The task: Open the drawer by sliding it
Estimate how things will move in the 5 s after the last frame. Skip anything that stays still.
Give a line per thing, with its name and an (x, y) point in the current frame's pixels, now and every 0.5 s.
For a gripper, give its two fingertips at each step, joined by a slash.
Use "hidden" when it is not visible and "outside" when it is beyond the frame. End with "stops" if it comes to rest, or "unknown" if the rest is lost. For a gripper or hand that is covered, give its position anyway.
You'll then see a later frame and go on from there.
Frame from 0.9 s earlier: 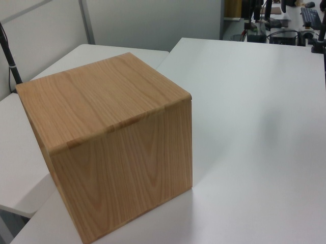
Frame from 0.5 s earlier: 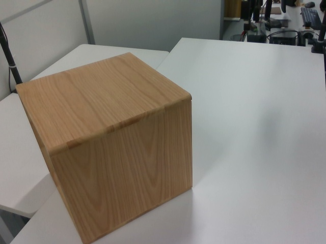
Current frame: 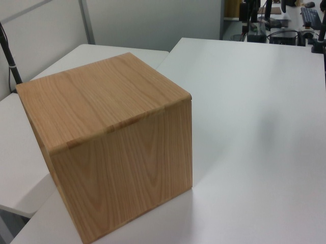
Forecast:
gripper: (254, 24)/(246, 33) (254, 24)/(246, 33) (254, 27)/(246, 35) (253, 27)/(246, 35) (253, 27)/(246, 36) (248, 37)/(241, 43) (220, 59)/(207, 60) (194, 73)/(182, 70) (176, 90)/(167, 88) (174, 87)/(165, 84) (171, 82)/(161, 78)

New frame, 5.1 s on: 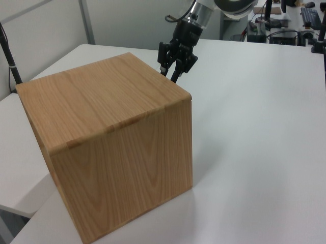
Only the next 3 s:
wooden drawer: hidden hidden (121, 112) (145, 103) (180, 87) (200, 82) (206, 82)
wooden cabinet: (111, 139) (111, 139) (111, 139) (111, 139) (111, 138) (118, 135) (125, 133)
gripper: (171, 84)/(161, 81) (169, 92)/(160, 90) (165, 90)/(162, 89) (186, 83)/(183, 82) (219, 65)/(216, 64) (237, 59)/(235, 58) (256, 28)/(246, 23)

